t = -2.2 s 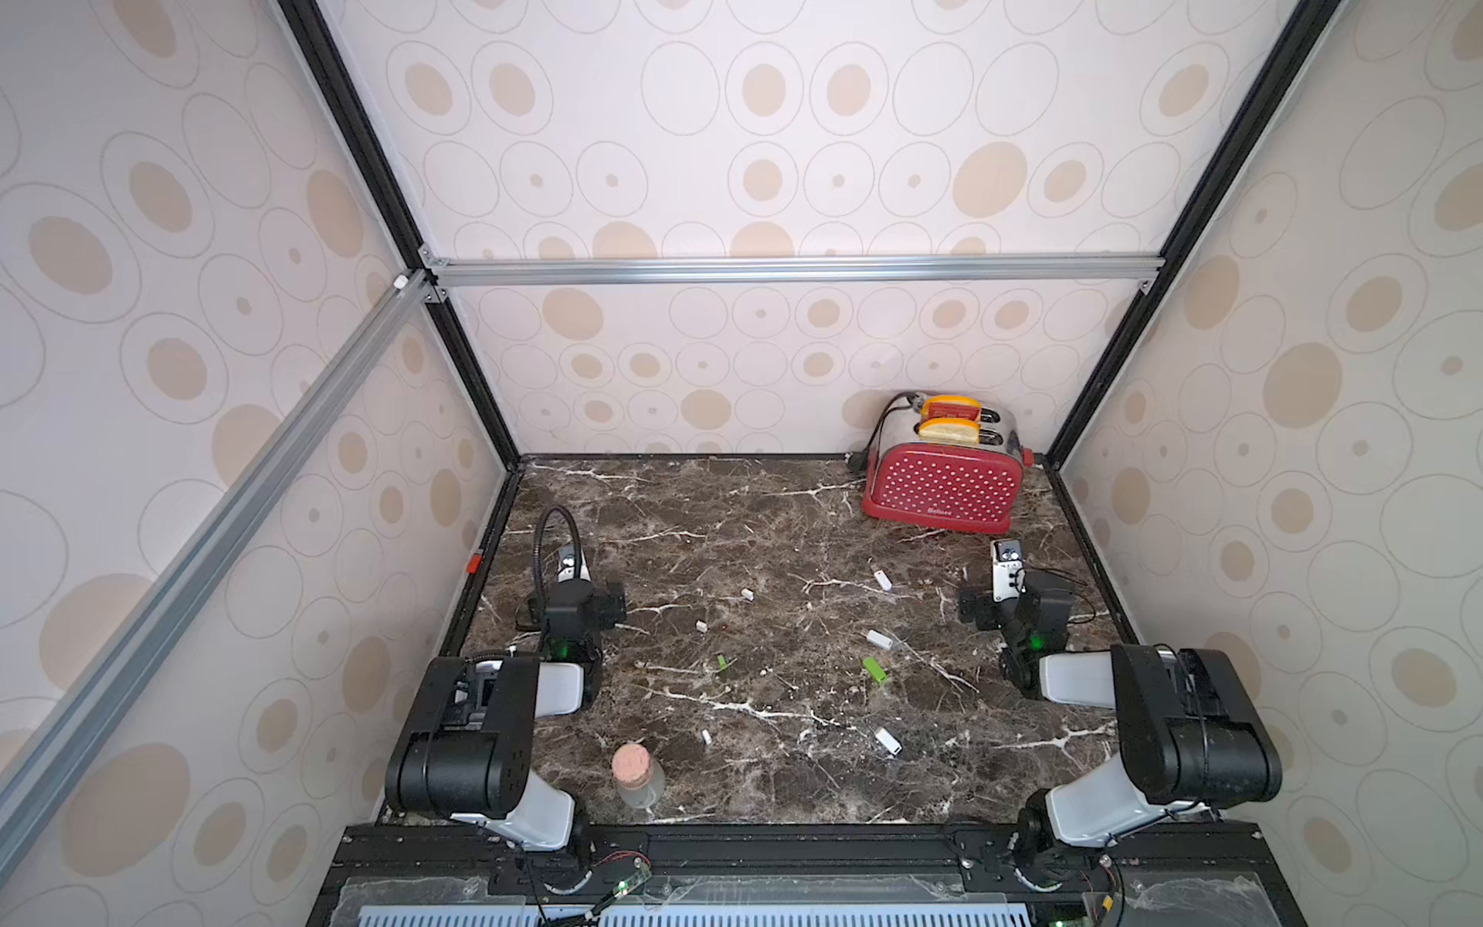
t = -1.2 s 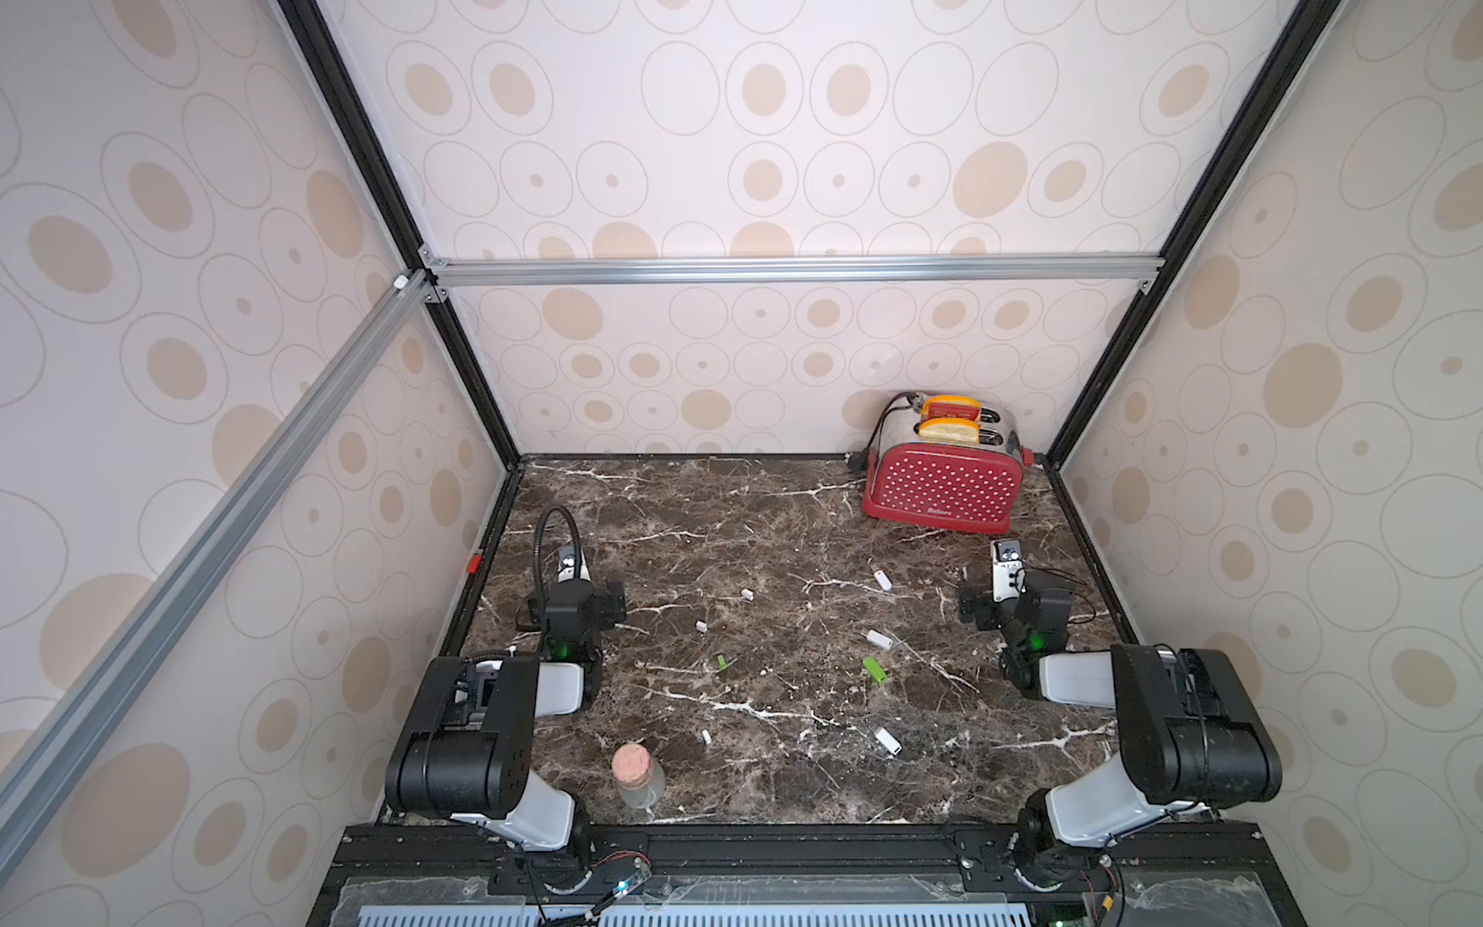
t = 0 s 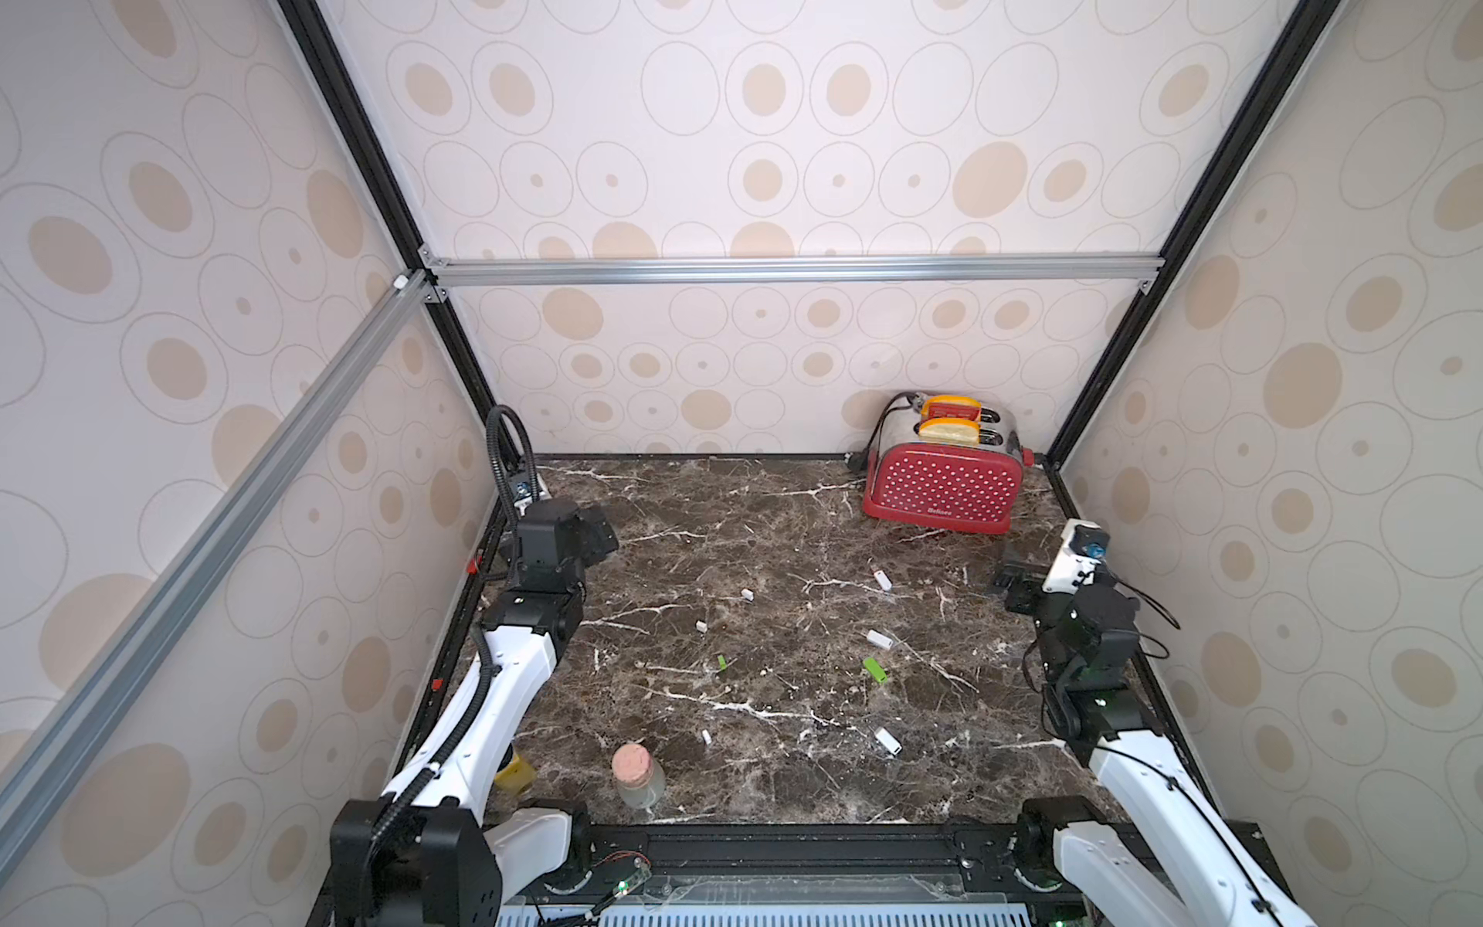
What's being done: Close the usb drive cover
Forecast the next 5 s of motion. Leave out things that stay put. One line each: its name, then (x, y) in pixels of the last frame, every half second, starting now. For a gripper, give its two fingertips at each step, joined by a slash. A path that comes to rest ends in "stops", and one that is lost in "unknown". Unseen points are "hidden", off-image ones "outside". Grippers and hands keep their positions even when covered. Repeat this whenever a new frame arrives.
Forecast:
left gripper: (602, 512)/(616, 545) (614, 531)/(628, 565) (649, 565)/(663, 599) (680, 596)/(692, 627) (694, 609)/(702, 636) (708, 615)/(713, 640) (728, 625)/(732, 650) (754, 659)/(752, 683) (774, 686)/(764, 706) (758, 711)/(742, 729) (719, 738)/(695, 755)
right gripper: (1003, 605)/(999, 572) (994, 614)/(985, 582) (962, 645)/(959, 610) (931, 675)/(932, 638) (906, 700)/(899, 666) (893, 718)/(881, 686) (892, 741)/(876, 707) (900, 754)/(881, 719) stops

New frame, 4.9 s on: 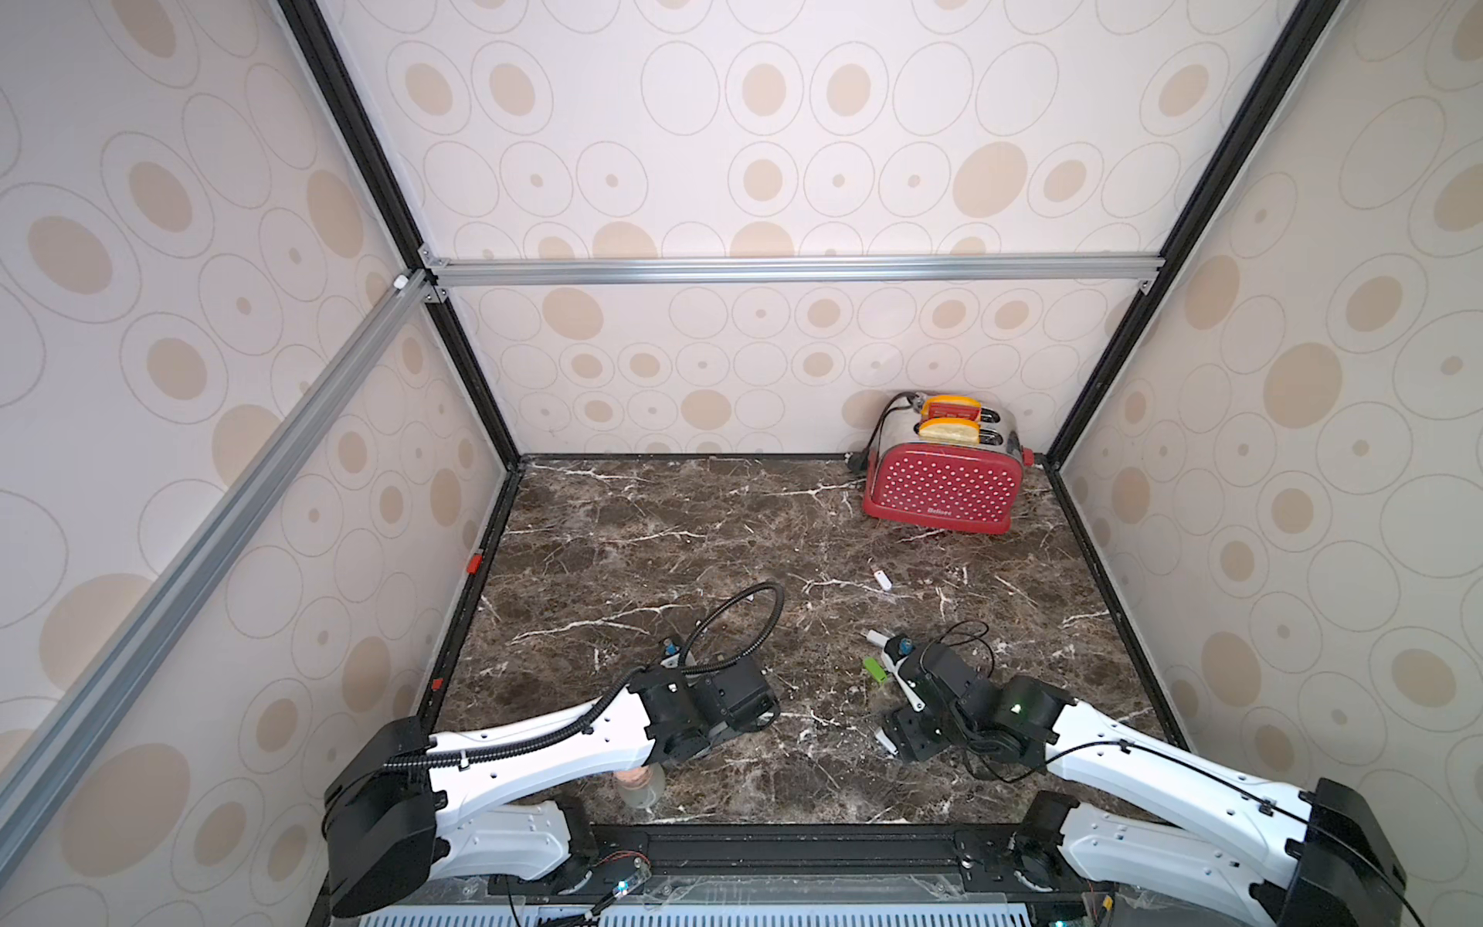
left gripper: (721, 735)/(697, 751) (713, 752)/(685, 772) (702, 762)/(674, 781) (706, 758)/(676, 778) (710, 756)/(683, 775) (708, 760)/(681, 778) (705, 761)/(677, 780) (706, 759)/(678, 778) (707, 758)/(679, 776) (709, 755)/(681, 773) (716, 741)/(689, 757)

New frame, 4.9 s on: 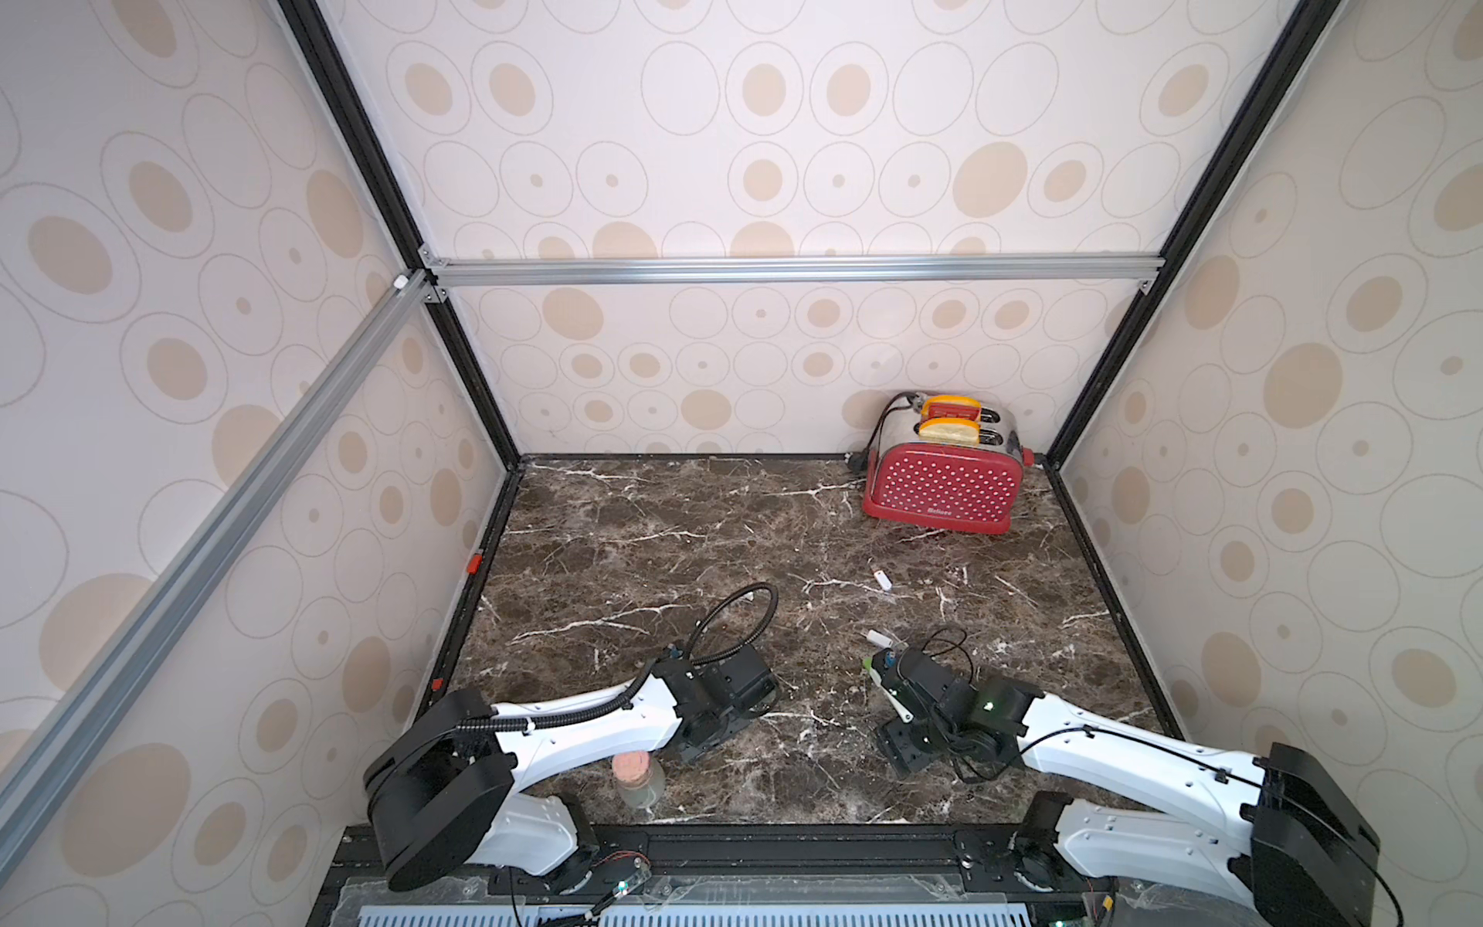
left gripper: (716, 742)/(688, 758) (718, 739)/(690, 756) (718, 740)/(690, 756) (717, 742)/(688, 758) (711, 741)/(684, 759) (709, 735)/(688, 749) (711, 732)/(695, 744) (711, 732)/(697, 744) (710, 733)/(699, 743) (709, 735)/(700, 742) (706, 715)/(697, 721)

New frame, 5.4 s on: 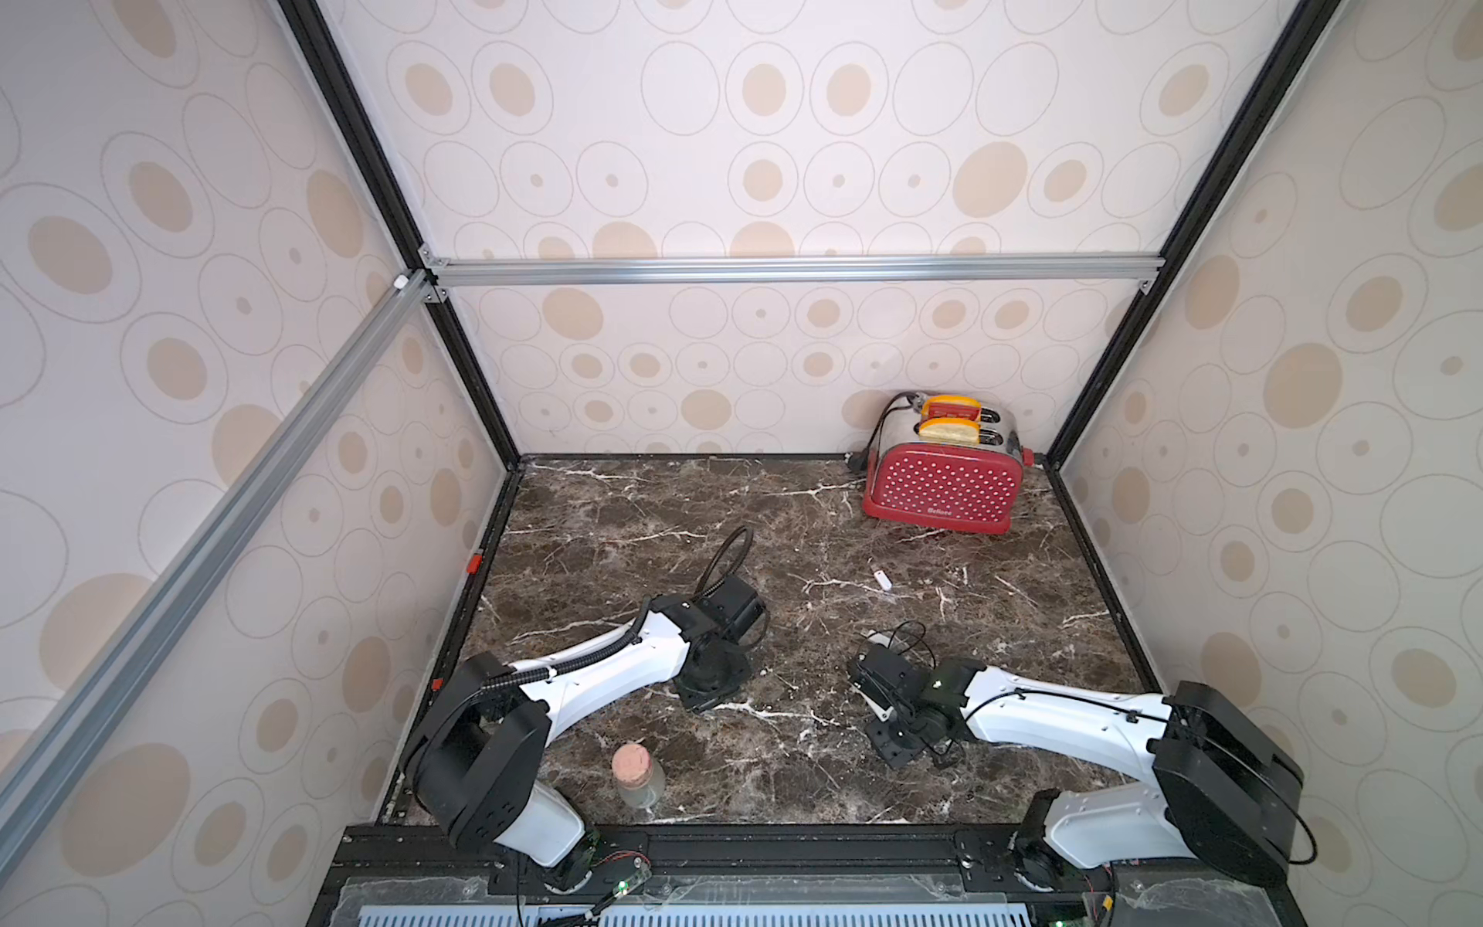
white USB drive: hidden hidden hidden hidden (790, 698) (772, 698) (755, 681) (754, 672) stops
left gripper: (704, 700)/(695, 705) (699, 693)/(689, 698) (693, 687)/(684, 691) (688, 681)/(679, 686) (699, 672)/(691, 678) (709, 660)/(702, 667) (725, 649)/(718, 656) (734, 645)/(727, 652) stops
right gripper: (890, 756)/(878, 742) (887, 756)/(877, 742) (885, 756)/(875, 743) (879, 752)/(870, 740) (823, 725)/(818, 716) (776, 711)/(774, 705) (760, 695)/(760, 686) (758, 686)/(758, 679) stops

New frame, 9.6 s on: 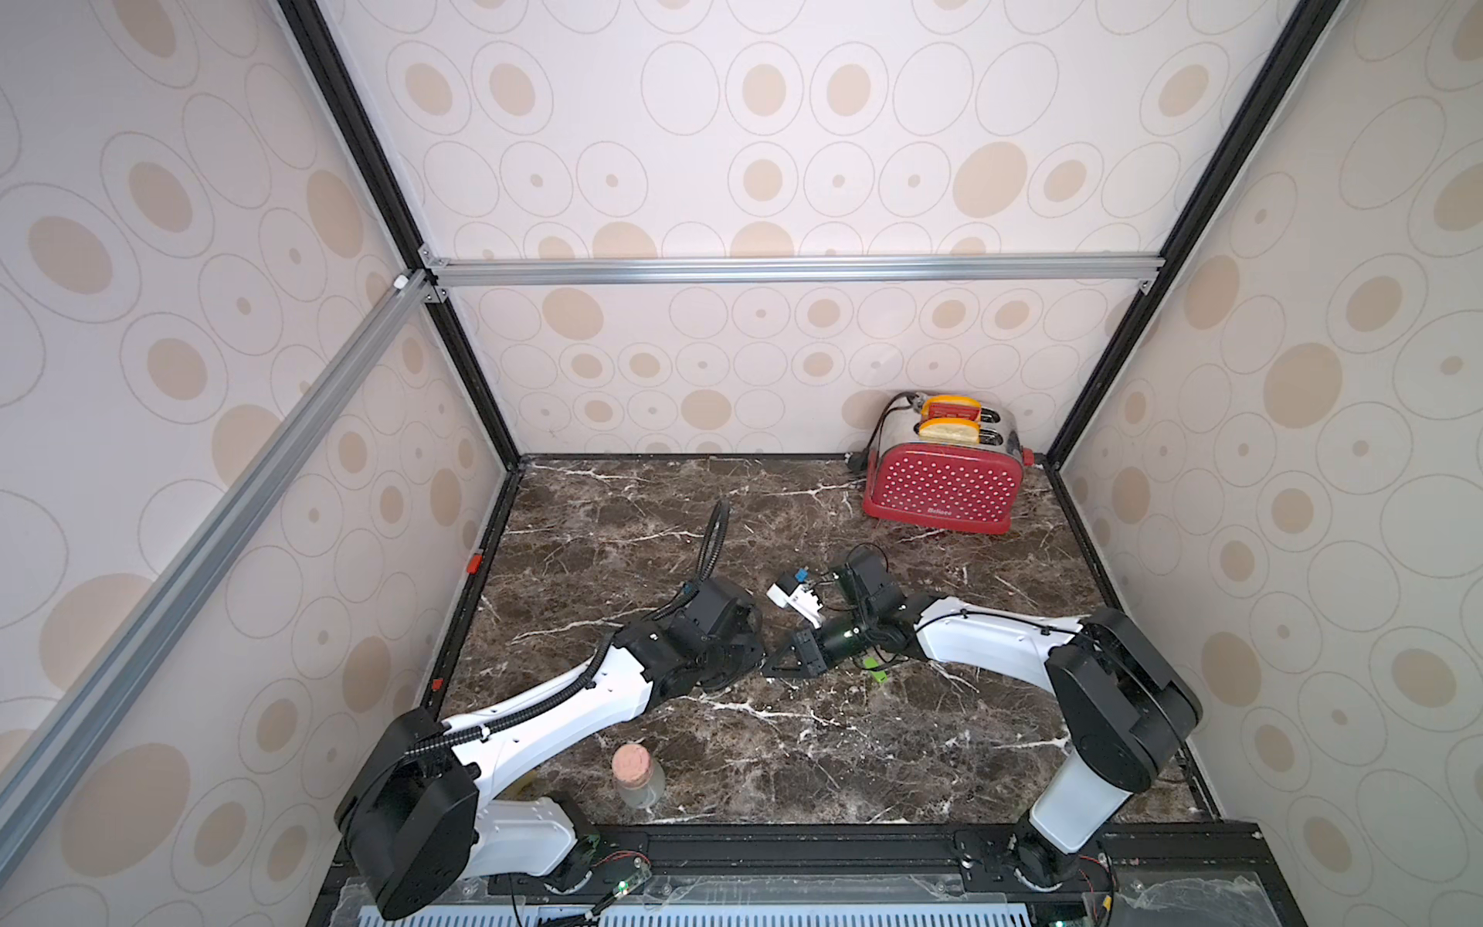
white USB drive: (765, 665) (767, 665) (772, 656) stops
left gripper: (762, 654)/(755, 663) (765, 654)/(758, 663) (769, 647)/(762, 665) (774, 635)/(774, 663) (746, 620)/(734, 654) (757, 621)/(723, 650) (763, 618)/(728, 644) (764, 617)/(727, 641) (761, 607)/(726, 627) (762, 616)/(727, 634) (764, 623)/(730, 644)

